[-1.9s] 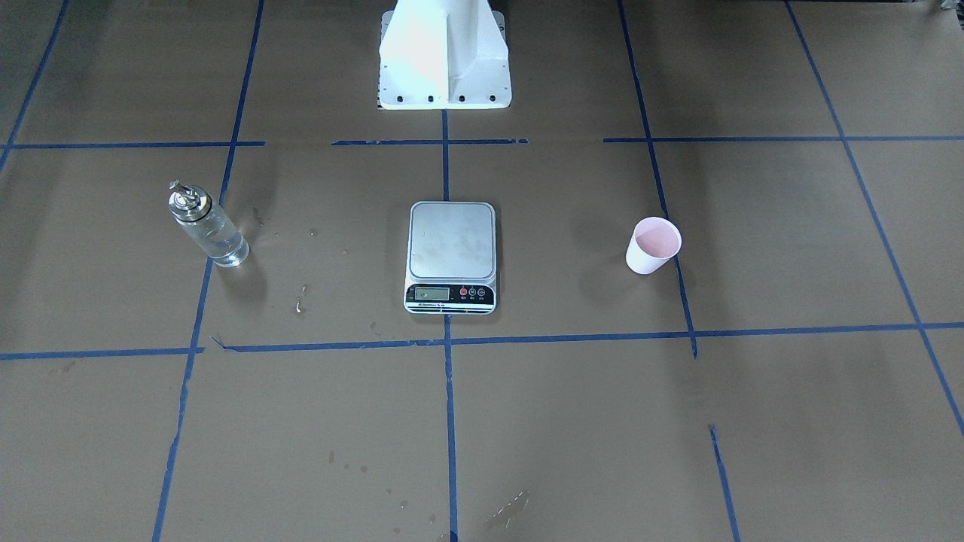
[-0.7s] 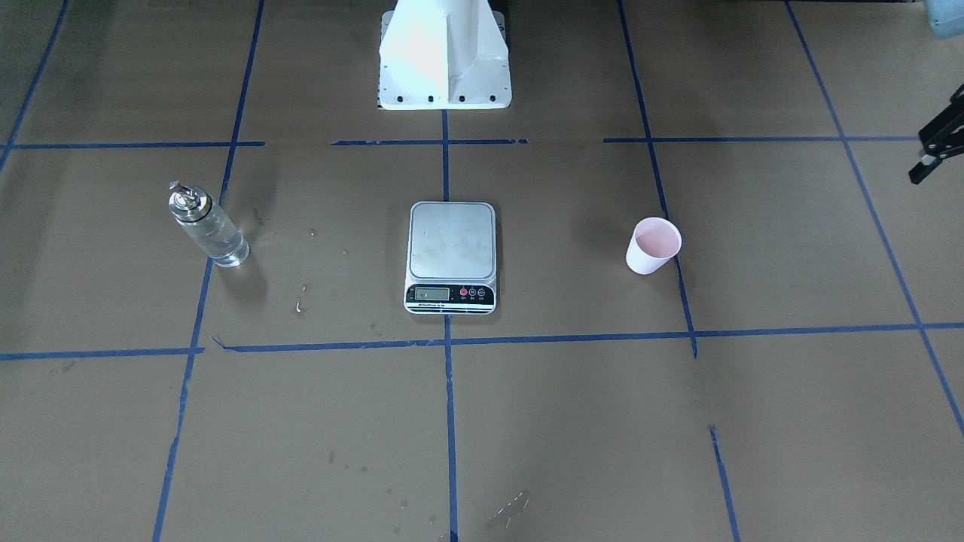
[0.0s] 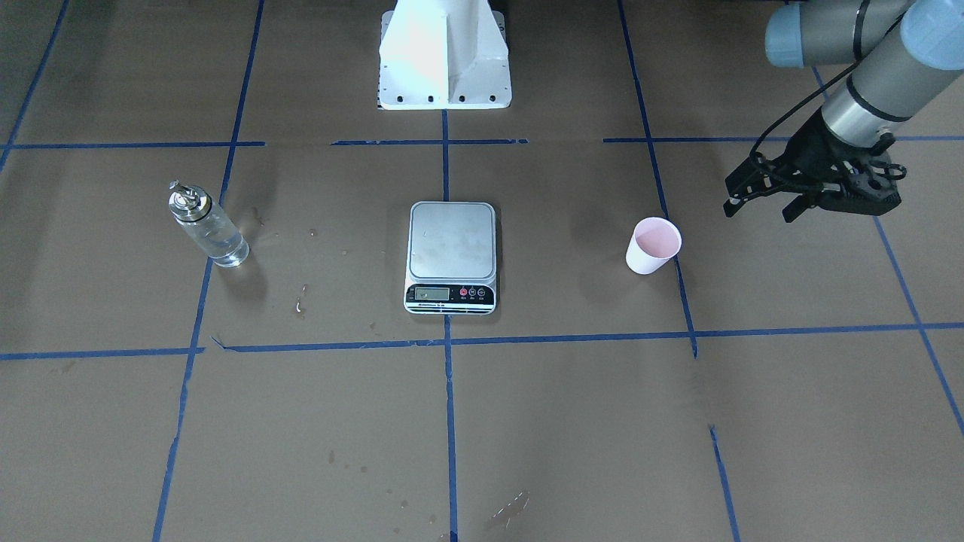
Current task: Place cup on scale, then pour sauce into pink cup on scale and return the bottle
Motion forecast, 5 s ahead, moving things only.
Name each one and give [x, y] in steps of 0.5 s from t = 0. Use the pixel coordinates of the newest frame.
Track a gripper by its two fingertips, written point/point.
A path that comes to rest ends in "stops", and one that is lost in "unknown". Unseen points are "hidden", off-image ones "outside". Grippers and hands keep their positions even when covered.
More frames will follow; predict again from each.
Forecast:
pink cup: [652, 245] [652, 245] [652, 245] [652, 245] [652, 245] [652, 245] [644, 231] [595, 225] [524, 225] [462, 226] [456, 231]
robot's left gripper: [783, 218]/[729, 212] [729, 226]/[677, 228] [712, 230]/[662, 235] [712, 237]/[662, 243] [701, 238]/[652, 242] [686, 238]/[654, 241] [664, 233]/[663, 233] [629, 203]/[627, 203] [525, 199]/[523, 200] [479, 215]/[477, 215] [470, 219]/[468, 220]

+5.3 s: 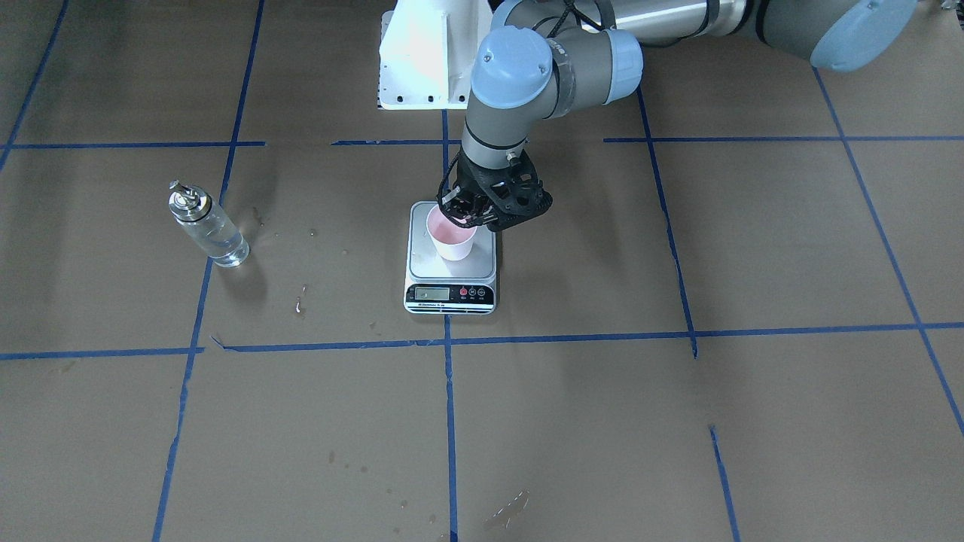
robot's left gripper: [471, 219]/[468, 221] [497, 197]/[455, 208] [574, 193]/[516, 203] [683, 200]/[618, 208] [749, 210]/[680, 217] [765, 209]/[695, 215] [835, 201]/[761, 199] [866, 202]/[789, 199] stops
robot's right gripper: outside outside outside [46, 121]/outside [157, 130]/[92, 132] [214, 149]/[150, 149] [216, 196]/[155, 198] [217, 210]/[157, 214] [235, 221]/[176, 225] [241, 225]/[182, 230] [237, 230]/[178, 234]

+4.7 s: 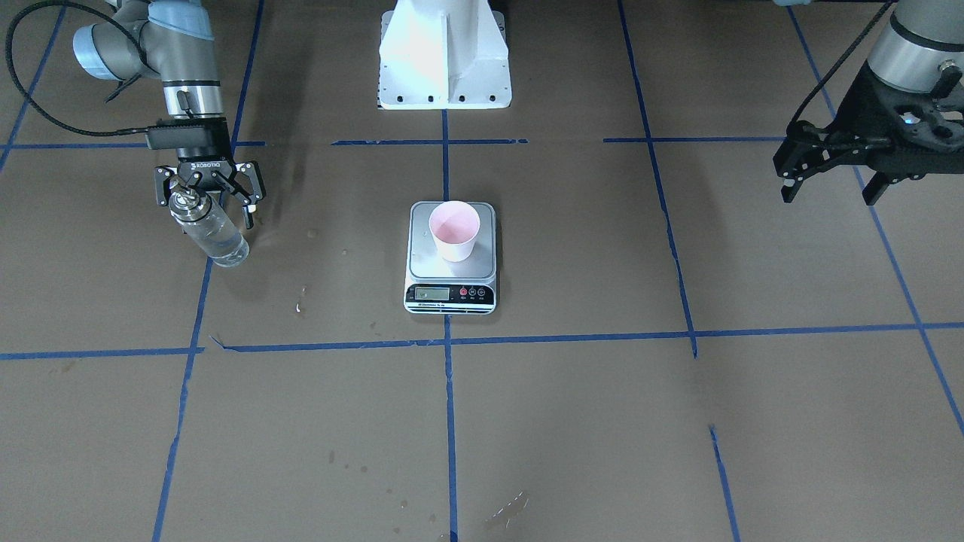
clear bottle with metal spout: [209, 226] [210, 226] [212, 227] [213, 226] [215, 223] [218, 219] [240, 216] [268, 214] [285, 212] [293, 212] [307, 222]
robot's left gripper: [864, 201]/[789, 198] [865, 200]/[789, 197] [865, 200]/[788, 197] [863, 200]/[787, 198] [859, 199]/[783, 197] [858, 198]/[783, 195] [869, 196]/[793, 193] outside/[889, 187] outside outside outside
robot's right gripper: [239, 227]/[180, 232] [236, 230]/[177, 235] [233, 234]/[174, 238] [241, 241]/[187, 245] [234, 248]/[191, 251] [233, 240]/[188, 244] [259, 229]/[211, 235] [288, 231]/[239, 233] [303, 230]/[258, 225] [306, 231]/[267, 222] [302, 239]/[269, 227]

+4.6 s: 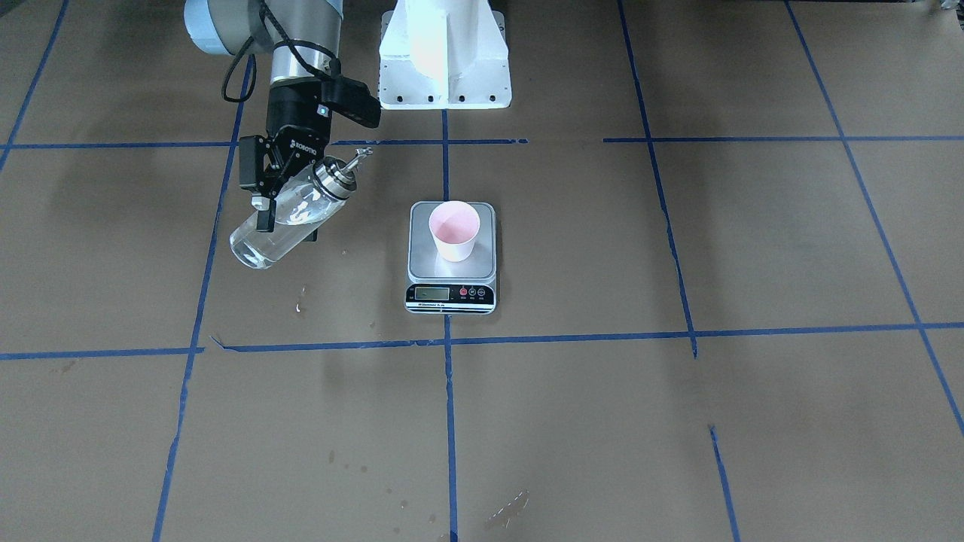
clear bottle with metal spout: [294, 212] [309, 224] [324, 235] [337, 243] [340, 239] [343, 235] [345, 231] [347, 225] [348, 218] [348, 225] [349, 230]
robot's right gripper: [305, 232]/[266, 223] [303, 240]/[271, 227] [319, 254]/[295, 240] [336, 264]/[318, 249] [337, 262]/[326, 244] [335, 256]/[333, 236] [330, 250]/[336, 227] [325, 242]/[339, 218] [332, 237]/[346, 212] [337, 245]/[342, 220] [338, 250]/[334, 227]

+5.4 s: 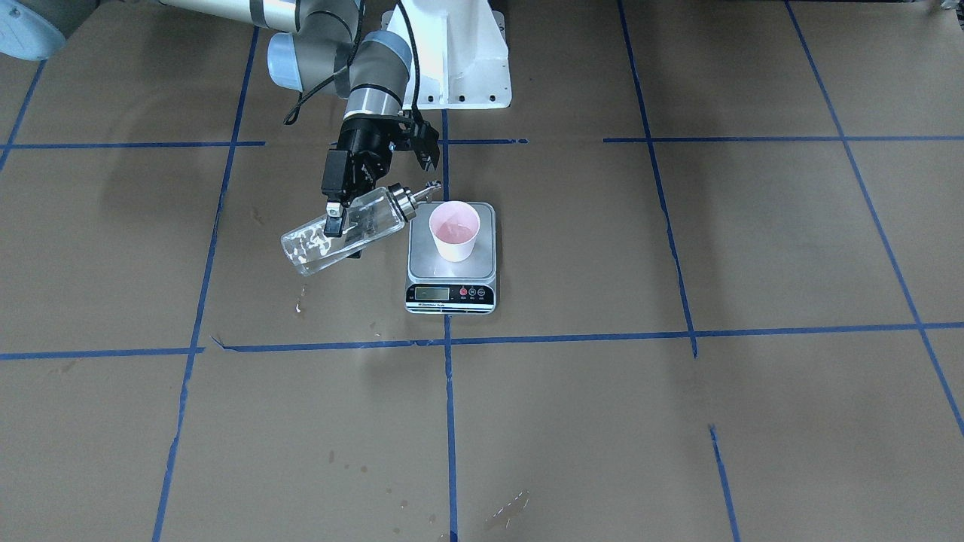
clear bottle with metal spout: [351, 229] [328, 228] [304, 227] [281, 226] [244, 241] [206, 257] [180, 265] [171, 265] [174, 264] stops
robot's right gripper: [346, 251]/[331, 229] [358, 236]/[328, 219] [355, 223]/[313, 215] [309, 245]/[261, 243] [258, 269]/[212, 267] [221, 285]/[178, 281] [194, 287]/[152, 281] [186, 287]/[145, 280] [197, 284]/[156, 277] stops

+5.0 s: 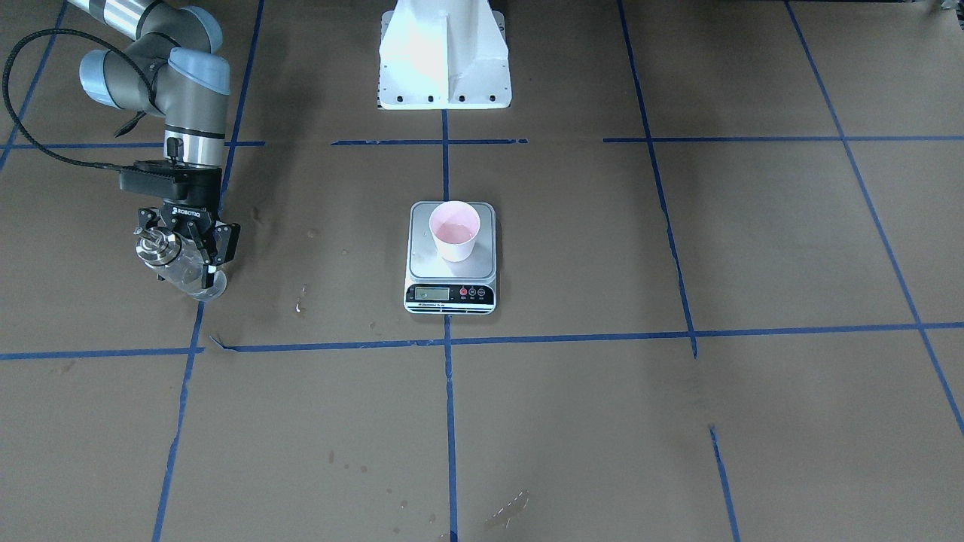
robot's right gripper: [194, 287]/[154, 280] [197, 286]/[150, 278] [200, 281]/[143, 271] [198, 264]/[142, 253] [212, 227]/[155, 214] [244, 171]/[189, 155] [265, 104]/[205, 88] [200, 111]/[124, 105] [40, 150]/outside outside outside

